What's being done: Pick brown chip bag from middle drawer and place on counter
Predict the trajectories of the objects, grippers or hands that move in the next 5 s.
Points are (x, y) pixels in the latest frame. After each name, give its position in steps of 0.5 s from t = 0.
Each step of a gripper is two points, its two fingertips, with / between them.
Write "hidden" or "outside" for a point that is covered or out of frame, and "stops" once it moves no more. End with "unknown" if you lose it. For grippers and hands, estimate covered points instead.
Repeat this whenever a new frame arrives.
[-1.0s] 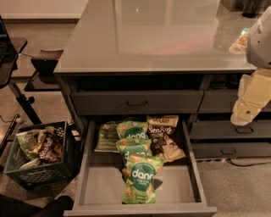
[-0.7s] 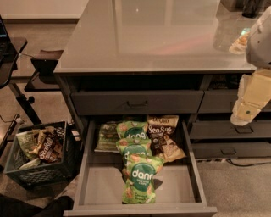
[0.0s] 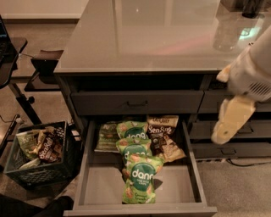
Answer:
robot gripper: (217, 140)/(219, 78) (207, 148)/(210, 91) (196, 155)/(201, 104) (185, 160)/(194, 113) (170, 159)/(192, 116) (170, 155)/(191, 117) (167, 150)/(186, 118) (163, 145)/(181, 120) (161, 142)/(177, 123) (158, 145)/(175, 124) (155, 147)/(171, 127)

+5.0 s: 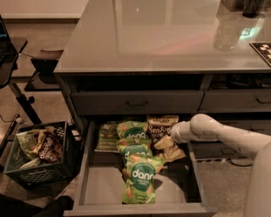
brown chip bag: (164, 138) (164, 138) (164, 138) (165, 138) (166, 137) (167, 136) (172, 134) (179, 133) (184, 130) (192, 140) (198, 150)
robot gripper: (155, 147)/(171, 127) (155, 146)/(170, 129) (155, 146)/(168, 131) (157, 145)/(167, 134) (158, 143)/(166, 136) (159, 142)/(165, 136) (166, 138)/(171, 134) (175, 134)/(179, 130) (181, 130)/(185, 125) (191, 141)/(194, 136) (200, 152)/(202, 146)

